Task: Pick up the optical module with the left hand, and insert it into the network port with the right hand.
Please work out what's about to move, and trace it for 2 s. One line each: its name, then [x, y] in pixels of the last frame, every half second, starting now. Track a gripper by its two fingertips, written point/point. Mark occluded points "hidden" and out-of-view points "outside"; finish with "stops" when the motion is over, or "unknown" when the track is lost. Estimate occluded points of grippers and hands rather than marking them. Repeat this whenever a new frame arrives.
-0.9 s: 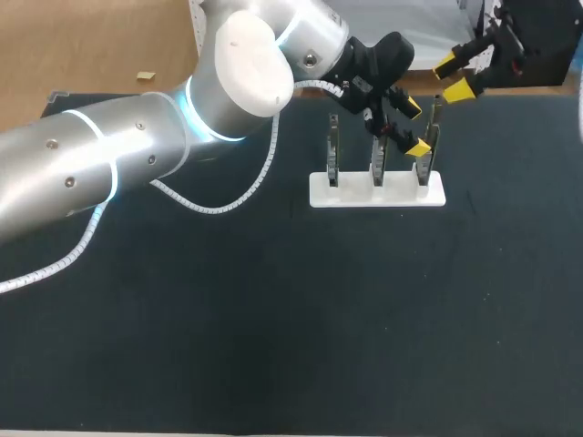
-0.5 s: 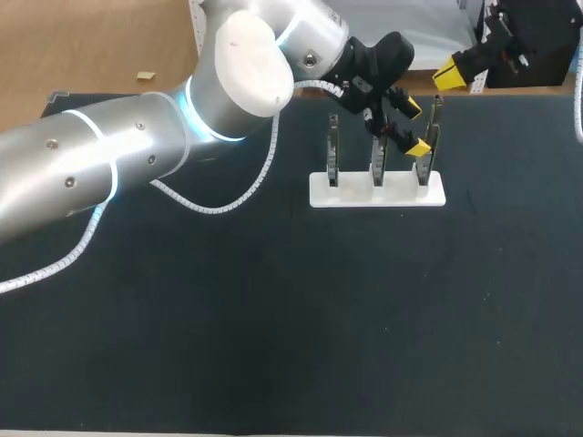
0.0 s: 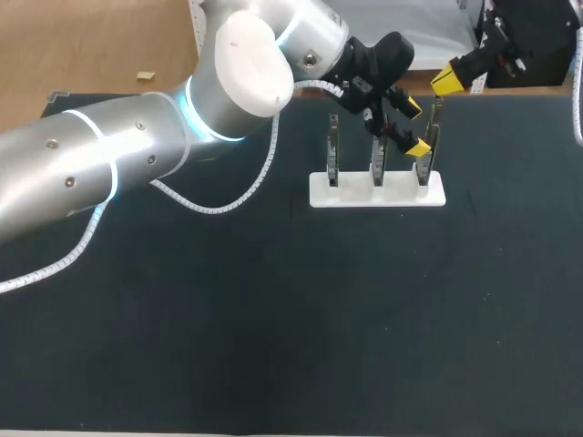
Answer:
small metal optical module: [435, 112] [434, 120] [433, 123] [433, 126] [433, 128]
robot's right gripper: [434, 88]/[434, 88] [434, 101]/[434, 101] [433, 110]/[433, 110] [434, 115]/[433, 114] [435, 93]/[435, 93]

